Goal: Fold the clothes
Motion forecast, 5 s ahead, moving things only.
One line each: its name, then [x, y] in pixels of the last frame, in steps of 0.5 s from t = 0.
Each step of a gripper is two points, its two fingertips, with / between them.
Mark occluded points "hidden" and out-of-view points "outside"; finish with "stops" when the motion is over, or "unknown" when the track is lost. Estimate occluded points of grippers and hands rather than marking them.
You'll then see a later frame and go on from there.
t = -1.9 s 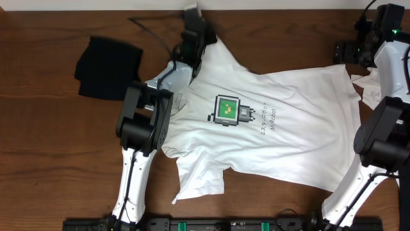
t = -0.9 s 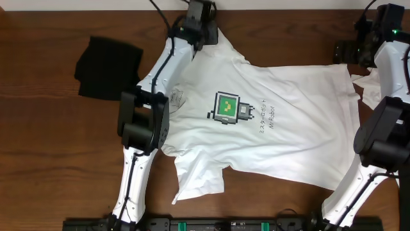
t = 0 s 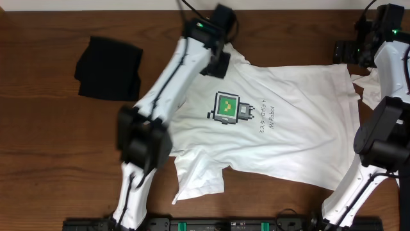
robot's left gripper: [203, 66]/[218, 69] [181, 86]/[193, 86] [159, 112]/[176, 111] [124, 137]/[162, 126] stops
robot's right gripper: [334, 56]/[365, 59] [334, 56]/[365, 59] [334, 56]/[365, 59] [338, 46]/[369, 49] [310, 30]/[333, 34] [197, 45]/[221, 27] [212, 55]/[226, 41] [216, 55]/[230, 42] [215, 61]/[226, 51] [222, 53]/[227, 49] [219, 55]/[229, 47]

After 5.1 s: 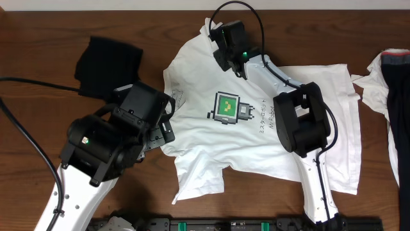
robot's right gripper: [219, 55]/[229, 48] [217, 57]/[227, 50] [217, 59]/[228, 52] [220, 54]/[223, 52] [226, 48]/[226, 48] [250, 30]/[250, 30] [250, 32]/[266, 25] [292, 42]/[315, 40] [338, 85]/[366, 96] [354, 96]/[387, 113] [343, 146]/[370, 168]

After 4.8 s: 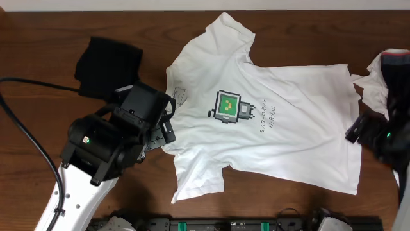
robot's left gripper: [123, 138]/[161, 125] [122, 139]/[161, 127] [123, 138]/[161, 126] [123, 138]/[161, 126] [123, 139]/[160, 127] [151, 157]/[162, 155] [161, 184]/[182, 179] [166, 191]/[186, 186] [166, 196]/[186, 191] [179, 195]/[199, 194] [185, 197]/[186, 197]
robot's right gripper: [347, 134]/[379, 155] [343, 156]/[359, 178] [350, 174]/[359, 192] [346, 181]/[355, 197] [352, 186]/[352, 186] [353, 185]/[353, 185] stops

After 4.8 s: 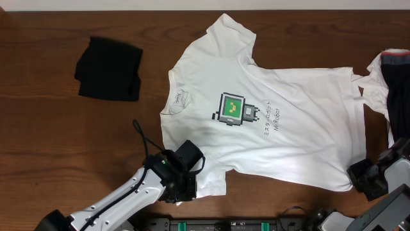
white robot-print T-shirt: [259, 115] [259, 115] [259, 115] [259, 115] [259, 113] [259, 108] [260, 100] [260, 95] stops
robot's left gripper: [184, 195]/[190, 195] [177, 196]/[186, 196] [174, 197]/[186, 197] [179, 199]/[179, 199] [185, 176]/[186, 176] [179, 138]/[179, 138] [185, 104]/[185, 104] [186, 83]/[187, 83] [187, 79]/[188, 79] [183, 78]/[183, 78] [176, 73]/[193, 73]
robot's right gripper: [354, 184]/[354, 184] [354, 183]/[354, 183] [355, 183]/[355, 183] [354, 181]/[354, 181] [341, 171]/[341, 171] [348, 154]/[348, 154] [357, 135]/[357, 135] [352, 119]/[352, 119] [349, 111]/[349, 111] [354, 111]/[354, 111] [344, 92]/[365, 108]

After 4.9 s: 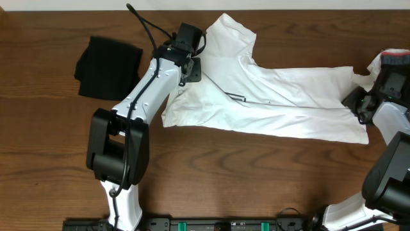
white robot-print T-shirt: [260, 93] [260, 93] [260, 93] [260, 93] [252, 97] stops
robot's left gripper: [178, 72]/[192, 72] [161, 80]/[183, 78] [163, 109]/[184, 107] [163, 124]/[183, 122] [157, 138]/[169, 136] [148, 155]/[161, 153] [146, 146]/[159, 142] [135, 132]/[166, 122] stops
robot's right gripper: [347, 97]/[364, 111] [338, 91]/[363, 107] [334, 96]/[360, 113] [334, 96]/[360, 113] [334, 96]/[360, 113] [334, 96]/[360, 113] [334, 96]/[360, 113] [334, 96]/[360, 113] [335, 90]/[360, 106] [332, 122]/[332, 122] [325, 130]/[325, 130]

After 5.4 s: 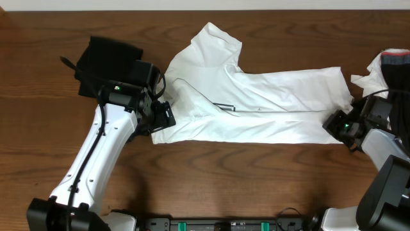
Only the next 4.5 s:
robot's right gripper: [326, 123]/[326, 123] [330, 108]/[332, 109] [329, 85]/[330, 86] [283, 107]/[283, 107] [272, 120]/[272, 120] [270, 112]/[270, 112] [272, 100]/[272, 100] [289, 93]/[290, 93] [323, 127]/[323, 127] [319, 124]/[319, 124]

